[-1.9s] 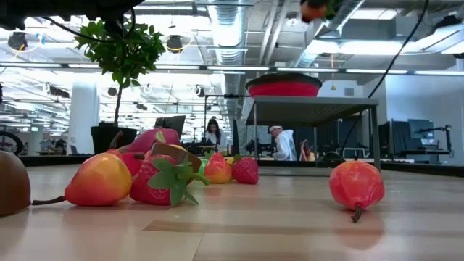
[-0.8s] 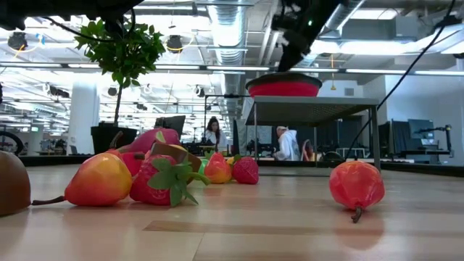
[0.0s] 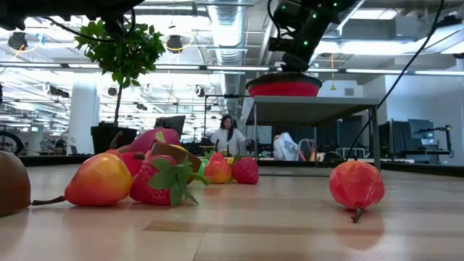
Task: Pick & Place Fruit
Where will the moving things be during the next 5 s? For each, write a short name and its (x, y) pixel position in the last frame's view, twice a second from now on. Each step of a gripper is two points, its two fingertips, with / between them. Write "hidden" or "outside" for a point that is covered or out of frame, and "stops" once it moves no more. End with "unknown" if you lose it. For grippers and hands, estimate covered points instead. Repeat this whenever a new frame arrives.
robot's left gripper: outside outside outside outside outside outside (157, 20)/(157, 20) (163, 17)/(163, 17) (179, 25)/(179, 24) (167, 66)/(167, 66) (126, 118)/(126, 118)
robot's right gripper: (277, 92)/(278, 91) (280, 74)/(281, 74) (293, 57)/(293, 57) (301, 43)/(301, 43) (315, 42)/(315, 42) (322, 17)/(322, 17) (322, 16)/(322, 16) (322, 18)/(322, 18) (322, 18)/(321, 18) (321, 19)/(321, 19) (314, 29)/(314, 29)

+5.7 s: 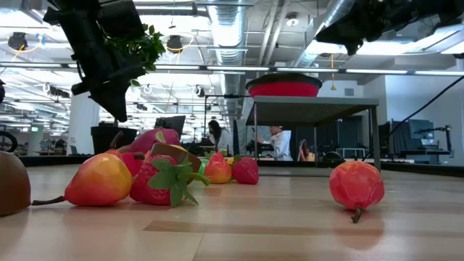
robot's left gripper: (125, 122)/(125, 122) (126, 121)/(126, 121) (120, 121)/(131, 121) (118, 120)/(135, 121) (103, 139)/(117, 141) (103, 148)/(118, 150) (106, 150)/(121, 152) (105, 155)/(120, 158) (106, 159)/(120, 164) (111, 161)/(116, 162) (114, 163)/(115, 164)

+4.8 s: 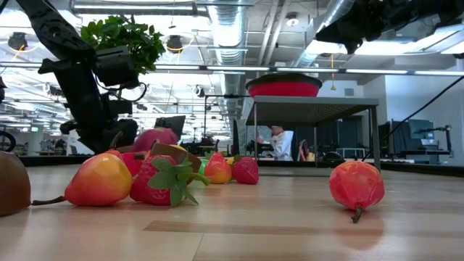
whole pink dragon fruit: (153, 146) (165, 136) (172, 87) (186, 56) (205, 38) (214, 28) (221, 19) (226, 15) (243, 21) (259, 27) (265, 51)
robot's left gripper: (114, 164)/(114, 164) (124, 149)/(124, 149) (138, 110)/(138, 110) (156, 83)/(156, 83) (181, 66)/(181, 66) (193, 46)/(193, 46) (197, 36)/(197, 36) (200, 25)/(201, 25) (223, 23)/(223, 23) (240, 27)/(240, 27) (245, 44)/(245, 44)
robot's right gripper: (316, 37)/(316, 37) (316, 37)/(316, 38) (316, 38)/(316, 38) (316, 38)/(316, 38) (316, 38)/(316, 39) (318, 42)/(317, 42) (317, 41)/(317, 41) (317, 40)/(317, 41) (316, 34)/(316, 34) (314, 28)/(314, 28) (314, 27)/(314, 28)

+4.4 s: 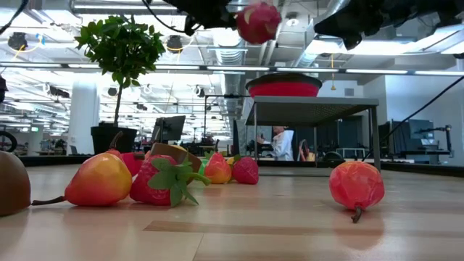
whole pink dragon fruit: (258, 22) (264, 46) (268, 50) (268, 56) (269, 59) (269, 69) (274, 78) hidden hidden hidden hidden
robot's left gripper: (236, 25)/(236, 25) (244, 42)/(244, 42) (248, 44)/(248, 44) (249, 50)/(249, 50) (248, 52)/(249, 52) (245, 52)/(253, 50) (251, 41)/(260, 35) (250, 12)/(254, 9) outside outside outside

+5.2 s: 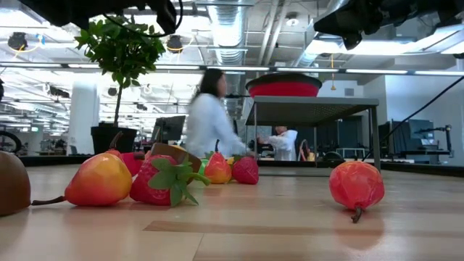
robot's left gripper: outside outside (182, 9)/(182, 9) (200, 22)/(200, 21) (211, 28)/(211, 28) (183, 88)/(183, 88) (175, 103)/(176, 103) (168, 113)/(185, 104) (145, 132)/(176, 120) (145, 135)/(176, 123) (152, 141)/(182, 129)
robot's right gripper: (314, 27)/(314, 27) (314, 27)/(314, 27) (314, 27)/(314, 27) (307, 43)/(307, 43) (301, 35)/(301, 35) (307, 26)/(307, 27) (309, 32)/(309, 32) (309, 34)/(309, 34) stops

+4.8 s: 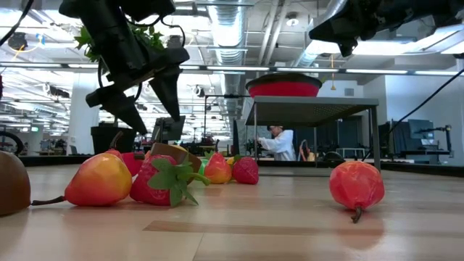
pink and white fruit slice: hidden hidden hidden hidden hidden hidden hidden hidden (180, 119) (198, 43) (213, 12)
robot's left gripper: (148, 135)/(178, 122) (155, 157)/(187, 145) (153, 166)/(186, 156) (154, 168)/(186, 158) (153, 168)/(186, 159) (155, 167)/(183, 160) (156, 167)/(183, 160) (159, 165)/(185, 158) (172, 128)/(194, 116) (197, 40)/(209, 18) (204, 27)/(215, 7)
robot's right gripper: (309, 35)/(309, 35) (310, 37)/(310, 38) (310, 38)/(310, 38) (310, 38)/(310, 38) (310, 38)/(310, 38) (310, 38)/(310, 38) (310, 38)/(310, 38) (310, 38)/(310, 38) (311, 39)/(311, 39) (313, 46)/(312, 46) (312, 49)/(312, 50)

